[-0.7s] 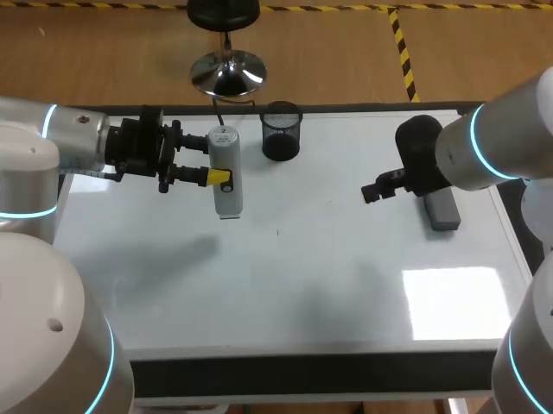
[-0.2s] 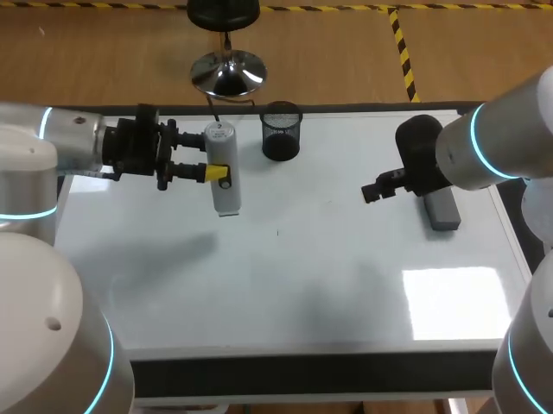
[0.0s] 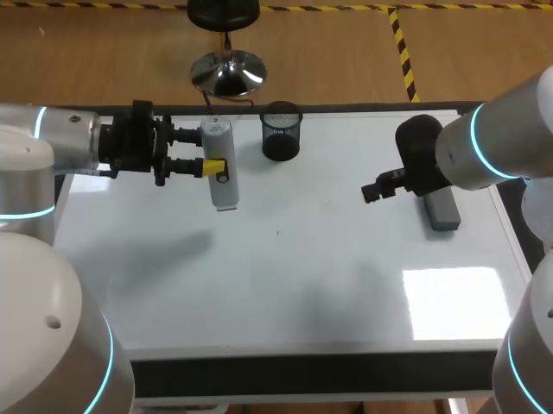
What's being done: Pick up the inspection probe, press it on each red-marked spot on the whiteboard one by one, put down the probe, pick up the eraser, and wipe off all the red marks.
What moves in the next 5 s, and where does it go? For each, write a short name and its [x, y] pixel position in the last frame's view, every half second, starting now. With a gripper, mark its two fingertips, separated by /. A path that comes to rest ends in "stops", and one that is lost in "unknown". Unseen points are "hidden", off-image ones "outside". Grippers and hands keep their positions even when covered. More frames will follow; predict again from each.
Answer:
white inspection probe: [221, 163] [216, 139] [217, 114] [226, 90] [242, 72] [259, 69] [273, 66] [278, 72] [278, 79] [277, 85] [276, 96]
robot's left gripper: [224, 142]/[224, 161] [220, 120]/[221, 140] [217, 91]/[218, 110] [226, 68]/[227, 86] [246, 50]/[247, 68] [267, 42]/[267, 59] [278, 46]/[278, 62] [282, 53]/[281, 69] [282, 59]/[282, 73] [281, 64]/[281, 79] [281, 77]/[281, 91]

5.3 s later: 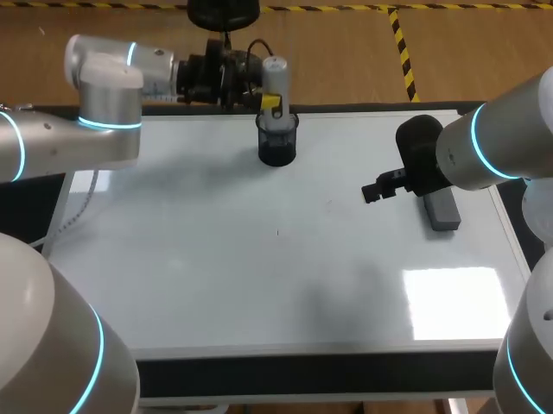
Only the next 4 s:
white inspection probe: [276, 102] [274, 110] [273, 115] [274, 121] [273, 120] [271, 118] [269, 117] [271, 116] [275, 114]
robot's left gripper: [280, 83]/[279, 97] [276, 90]/[276, 104] [276, 96]/[276, 111] [276, 103]/[277, 118] [275, 103]/[276, 125] [274, 99]/[275, 125] [266, 98]/[268, 125] [256, 99]/[260, 125] [242, 101]/[247, 127]

